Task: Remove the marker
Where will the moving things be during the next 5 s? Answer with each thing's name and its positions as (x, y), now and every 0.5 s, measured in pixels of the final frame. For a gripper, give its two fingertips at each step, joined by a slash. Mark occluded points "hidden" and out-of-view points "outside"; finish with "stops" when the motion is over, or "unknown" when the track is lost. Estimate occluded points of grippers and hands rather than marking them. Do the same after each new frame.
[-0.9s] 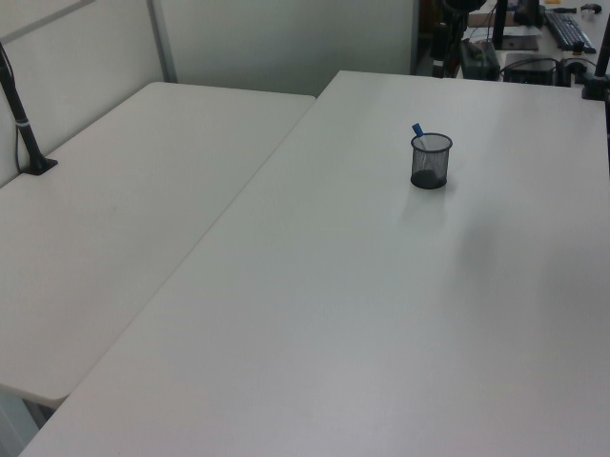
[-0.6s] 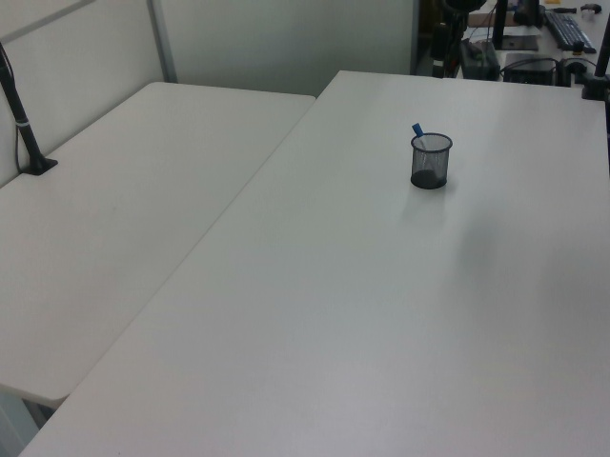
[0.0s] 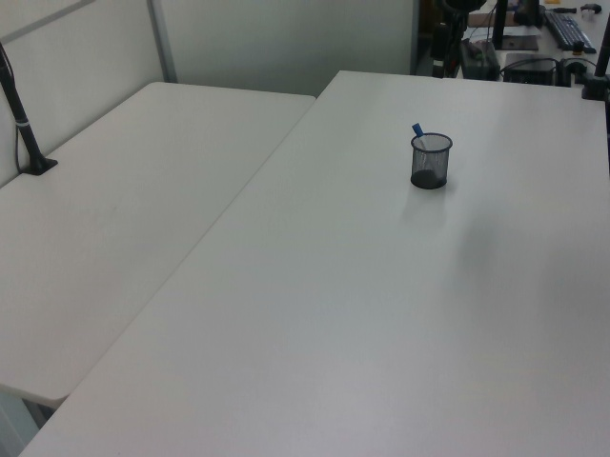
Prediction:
blue and white marker: (429, 151) (429, 151) (429, 151) (429, 151) (429, 151) (430, 151) (428, 137) (445, 112) (449, 139) (440, 201) (420, 231)
gripper: (452, 58)/(438, 77) (462, 51)/(456, 72) (463, 62)/(458, 82) (448, 88)/(435, 107) (428, 117)/(414, 130) (418, 133)/(410, 140) (415, 122)/(411, 126) (429, 89)/(425, 92) (430, 105)/(427, 108) (413, 189)/(412, 193) (396, 219)/(393, 223)

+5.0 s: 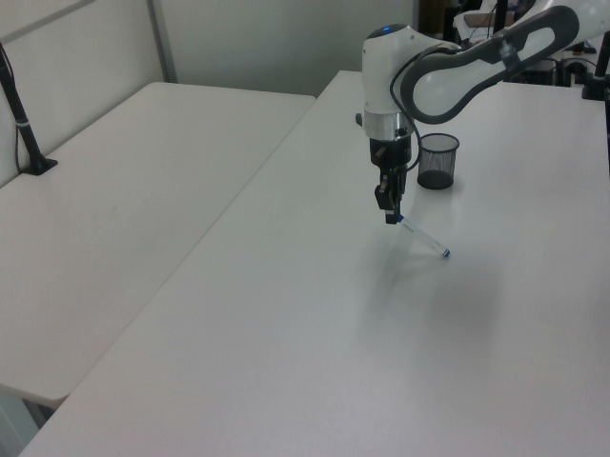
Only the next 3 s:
blue and white marker: (419, 232) (414, 237) (422, 225) (430, 213) (435, 203) stops
gripper: (395, 219)/(393, 223) (386, 229)/(382, 235) (388, 203)/(373, 224) (429, 112)/(410, 133) (457, 61)/(434, 78) stops

